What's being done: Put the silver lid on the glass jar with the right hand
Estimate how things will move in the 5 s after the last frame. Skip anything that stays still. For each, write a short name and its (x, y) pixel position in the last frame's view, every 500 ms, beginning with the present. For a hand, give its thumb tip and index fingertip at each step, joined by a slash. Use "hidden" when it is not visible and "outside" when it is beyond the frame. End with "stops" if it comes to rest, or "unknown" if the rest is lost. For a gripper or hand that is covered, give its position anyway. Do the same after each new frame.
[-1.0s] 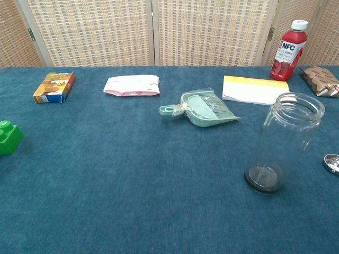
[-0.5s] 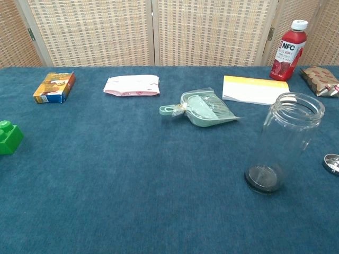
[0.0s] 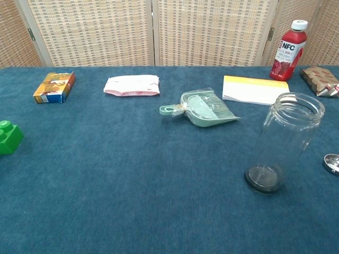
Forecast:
silver metal lid: (336, 165) (336, 165) (336, 165) (336, 165) (337, 166) (338, 167) (336, 163) (335, 136) (325, 94) (315, 82) (311, 96)
right robot hand: outside outside outside (338, 164)/(338, 154) (338, 167)/(338, 160) (338, 168)/(338, 165) (338, 165)/(338, 161) (338, 134)/(338, 134) (333, 84)/(329, 90) (320, 69)/(315, 75) (315, 87)/(310, 91)

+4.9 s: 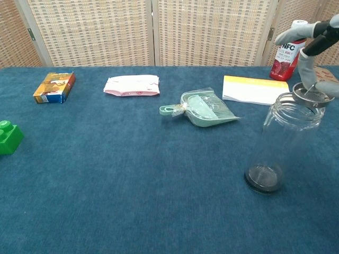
silver metal lid: (313, 95) (306, 101) (304, 100) (307, 96) (304, 99) (296, 111) (298, 111) (298, 111) (298, 111) (300, 113) (296, 113)
right robot hand: (316, 86)/(311, 91) (313, 92)/(308, 95) (318, 100)/(312, 99) (326, 105)/(318, 100) (323, 105)/(312, 97) (320, 105)/(297, 92) (328, 102)/(301, 86) (338, 116)/(322, 99) (338, 125)/(315, 110) (338, 130)/(316, 112) (338, 101)/(320, 80)

